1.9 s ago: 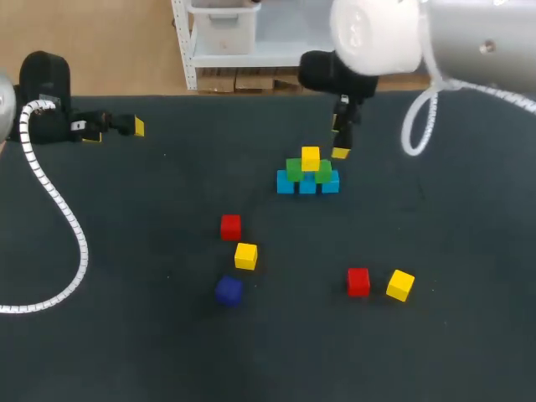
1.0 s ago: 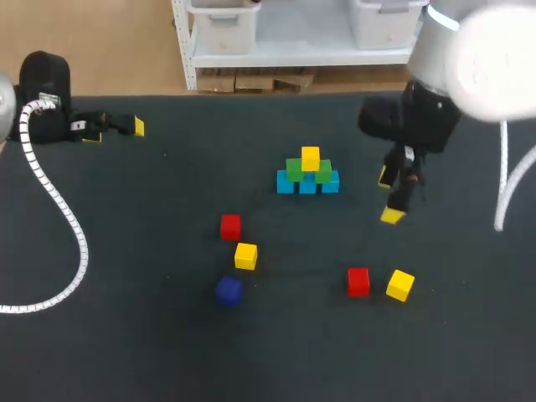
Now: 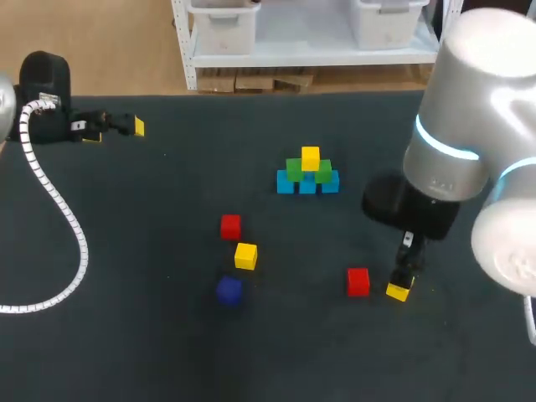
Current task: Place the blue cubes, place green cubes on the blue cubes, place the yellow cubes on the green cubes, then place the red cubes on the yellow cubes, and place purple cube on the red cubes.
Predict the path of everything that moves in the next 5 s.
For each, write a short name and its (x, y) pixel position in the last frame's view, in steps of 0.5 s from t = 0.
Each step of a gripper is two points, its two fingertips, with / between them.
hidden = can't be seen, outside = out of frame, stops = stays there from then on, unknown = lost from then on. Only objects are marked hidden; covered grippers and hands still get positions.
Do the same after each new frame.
yellow cube: (400, 286) (401, 285) (400, 264) (383, 221) (350, 185) (336, 173) (331, 165) (331, 159) stops
right gripper: (395, 298)/(403, 260) (398, 296)/(405, 271) (402, 274)/(404, 253) (390, 230)/(386, 208) (358, 193)/(350, 173) (343, 179)/(336, 161) (336, 171)/(330, 154) (336, 164)/(331, 148) stops

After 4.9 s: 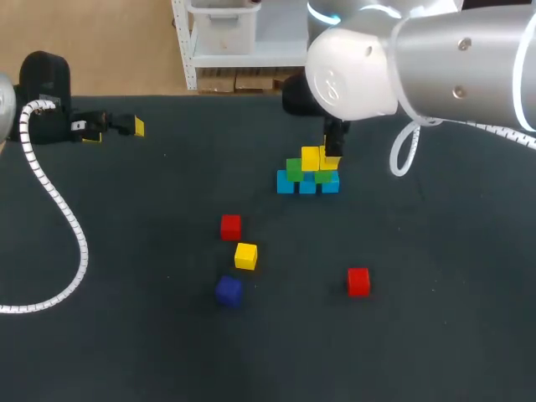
right gripper: (332, 163)/(329, 148) (332, 166)/(329, 146) (333, 169)/(330, 144) (332, 168)/(329, 148) (331, 165)/(328, 150) (331, 165)/(328, 150) (330, 165)/(327, 149) (330, 165)/(327, 149) (329, 166)/(327, 148) (339, 153)/(339, 135) (356, 131)/(360, 112)

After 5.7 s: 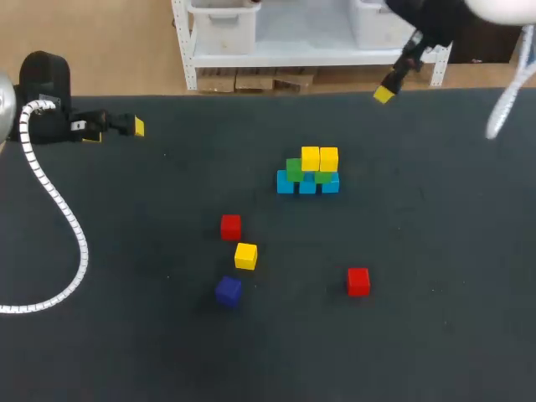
left gripper: (143, 128)/(101, 138) (143, 128)/(101, 138) (143, 128)/(101, 138) (143, 128)/(101, 138) (143, 128)/(101, 138) (143, 128)/(101, 138) (184, 166)/(141, 164) (234, 212)/(190, 197) (263, 234)/(211, 221) (271, 244)/(215, 237) (272, 255)/(219, 250)
right gripper: (380, 100)/(389, 80) (422, 97)/(440, 73) (453, 103)/(479, 78) (468, 119)/(497, 98) (469, 120)/(499, 99) stops

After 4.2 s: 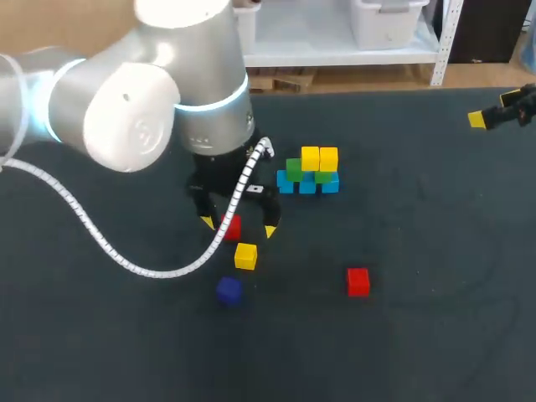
yellow cube: (245, 256) (245, 256) (245, 256) (242, 256) (229, 227) (228, 182) (245, 157) (261, 150) (273, 153) (283, 153) (287, 153)
left gripper: (269, 236)/(213, 228) (272, 249)/(216, 243) (268, 257)/(220, 252) (257, 260)/(226, 256) (239, 233)/(219, 226) (236, 188)/(220, 176) (247, 165)/(242, 151) (262, 158)/(260, 144) (275, 159)/(272, 146) (284, 159)/(282, 146) (288, 160)/(286, 147)

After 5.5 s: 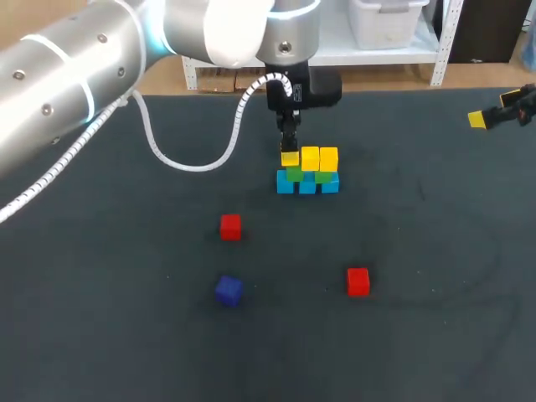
left gripper: (290, 162)/(288, 148) (290, 162)/(288, 148) (290, 162)/(288, 148) (291, 163)/(289, 149) (291, 164)/(290, 148) (291, 168)/(289, 143) (290, 167)/(288, 145) (290, 166)/(288, 148) (290, 167)/(287, 144) (285, 158)/(273, 129) (271, 169)/(249, 140)

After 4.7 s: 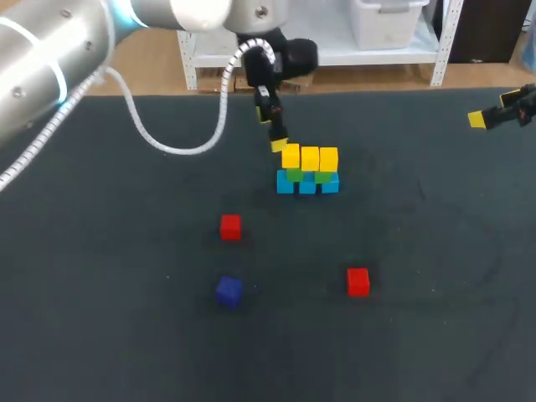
red cube: (230, 227) (230, 227) (231, 228) (231, 228) (231, 228) (233, 228) (235, 227) (235, 227) (235, 226) (228, 207) (222, 180)
left gripper: (281, 150)/(265, 121) (264, 182)/(239, 152) (265, 209)/(221, 187) (261, 222)/(210, 210) (253, 232)/(209, 226) (238, 236)/(219, 232) (235, 233)/(222, 229) (251, 233)/(210, 225) (247, 231)/(214, 224) (236, 211)/(217, 204) (229, 186)/(210, 176)

